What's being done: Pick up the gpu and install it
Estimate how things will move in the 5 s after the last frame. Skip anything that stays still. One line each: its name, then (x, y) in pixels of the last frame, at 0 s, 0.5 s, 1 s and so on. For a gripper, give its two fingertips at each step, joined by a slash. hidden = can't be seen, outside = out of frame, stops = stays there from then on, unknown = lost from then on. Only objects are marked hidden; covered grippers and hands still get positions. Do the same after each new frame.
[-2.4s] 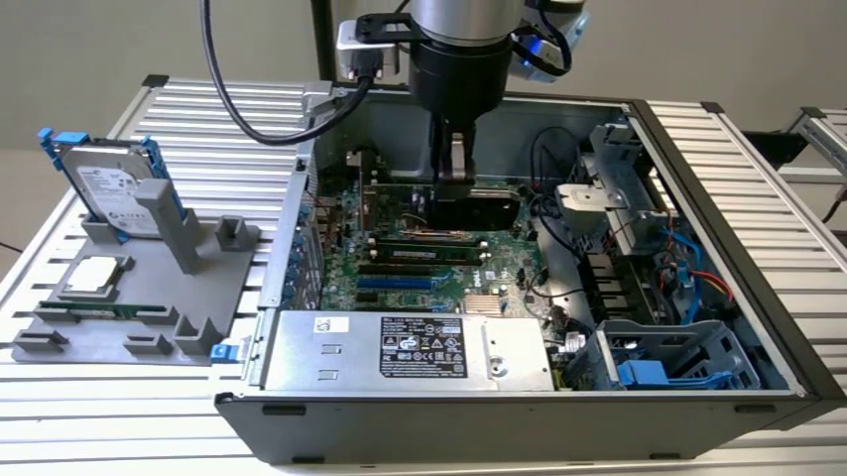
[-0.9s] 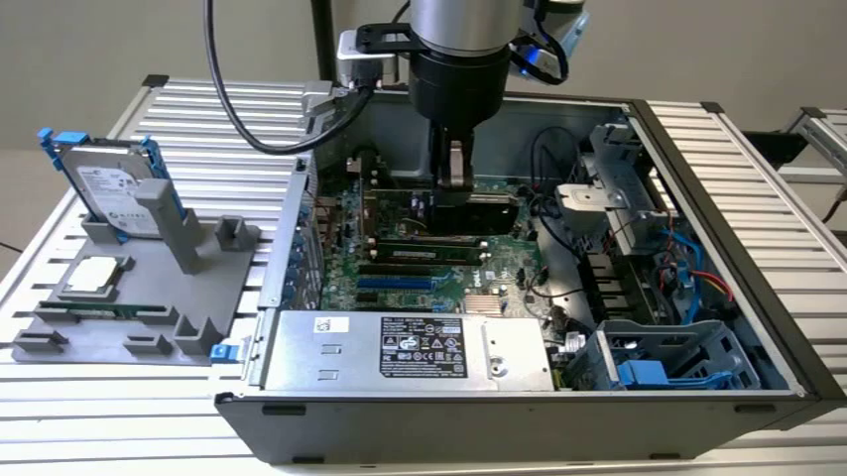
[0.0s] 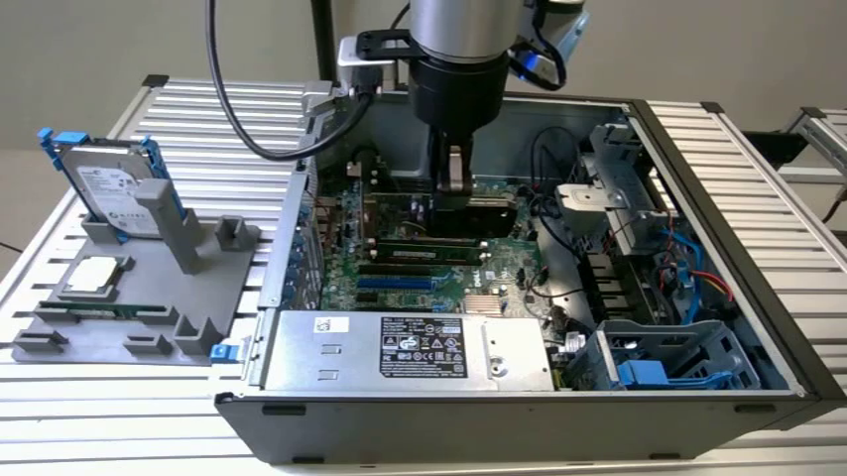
graphics card with black cooler: (435, 216) (435, 217) (435, 219) (435, 220) (434, 222) (434, 223) (434, 224) (434, 225) (434, 227) (433, 229) (429, 232)
gripper: (441, 212)/(441, 212) (441, 214)/(441, 214) (440, 215)/(440, 215) (440, 216)/(440, 216) (440, 217)/(440, 217) (440, 219)/(440, 219) (440, 219)/(440, 219) (440, 219)/(440, 219) (440, 221)/(440, 221) (438, 225)/(438, 225) (437, 228)/(437, 228)

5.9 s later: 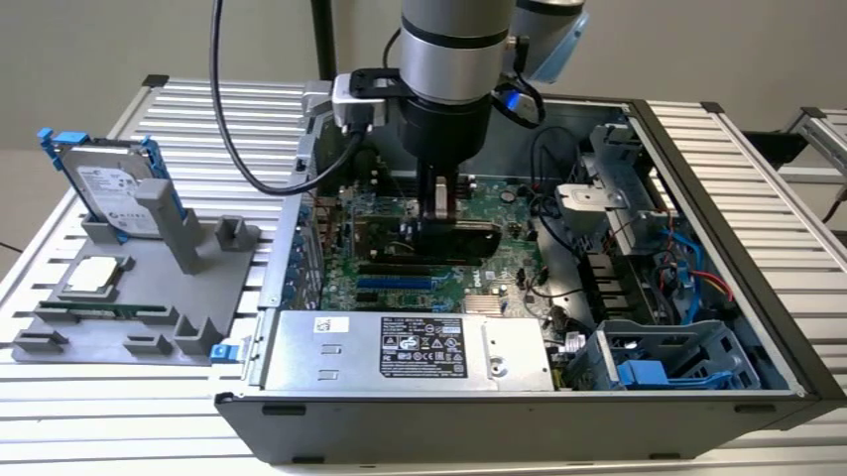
graphics card with black cooler: (423, 238) (423, 239) (422, 240) (422, 242) (421, 243) (421, 243) (421, 244) (420, 245) (418, 248) (413, 249) (406, 251)
gripper: (429, 234)/(429, 234) (426, 235)/(426, 235) (426, 235)/(426, 235) (426, 236)/(426, 236) (426, 238)/(426, 238) (426, 239)/(426, 239) (426, 239)/(426, 239) (426, 241)/(426, 241) (424, 244)/(424, 244) (418, 246)/(418, 246) (412, 247)/(412, 247)

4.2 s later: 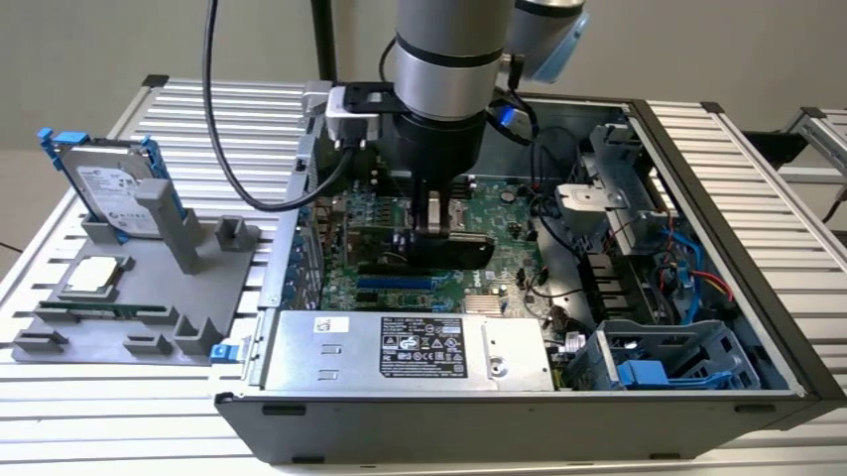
graphics card with black cooler: (417, 249) (410, 250) (404, 251) (399, 253) (395, 255) (391, 257) stops
gripper: (422, 245)/(422, 245) (416, 246)/(416, 246) (410, 248)/(410, 248) (405, 250)/(405, 250) (402, 252)/(402, 252) (399, 254)/(399, 254) stops

